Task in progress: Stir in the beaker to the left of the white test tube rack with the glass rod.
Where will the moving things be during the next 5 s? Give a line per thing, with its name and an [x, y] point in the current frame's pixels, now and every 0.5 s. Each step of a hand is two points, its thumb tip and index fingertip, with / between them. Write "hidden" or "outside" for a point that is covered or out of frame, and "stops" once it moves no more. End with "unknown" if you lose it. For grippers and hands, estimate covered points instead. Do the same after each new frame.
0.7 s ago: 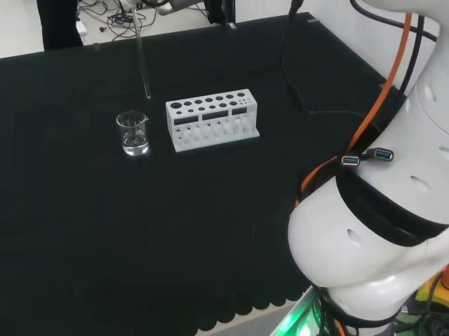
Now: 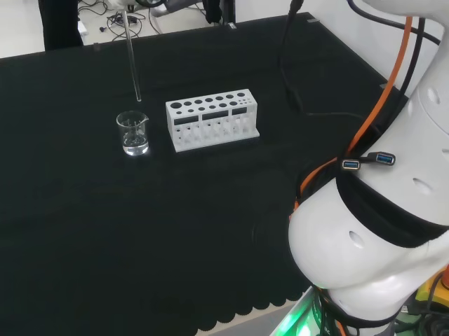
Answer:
glass rod: [131, 54] [127, 59] [123, 63] [127, 70] [131, 76] [130, 82] [126, 100] [121, 108] [128, 102] [135, 96] [130, 98]
five-fingered robot hand: [126, 6]/[119, 8] [122, 12]/[115, 13] [118, 17]/[111, 19] [123, 24]/[115, 26] [128, 30]/[121, 33] [126, 37]/[119, 40] [122, 56]/[115, 61] [117, 66]/[109, 71] [127, 58]/[119, 63] [136, 50]/[128, 55] [131, 52]/[123, 58]

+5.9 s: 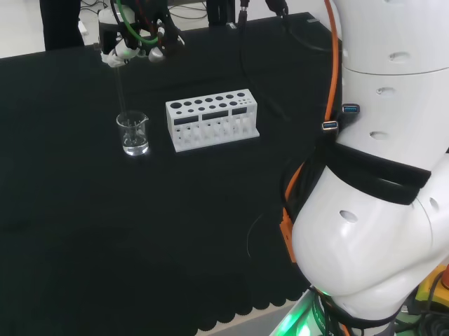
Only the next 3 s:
glass rod: [123, 102] [128, 105] [133, 108] [123, 108] [120, 101] [132, 102] [125, 105]
five-fingered robot hand: [121, 57]/[113, 63] [126, 60]/[119, 66] [132, 63]/[124, 69] [122, 63]/[115, 69] [116, 55]/[109, 61] [130, 55]/[123, 61] [123, 59]/[116, 66]

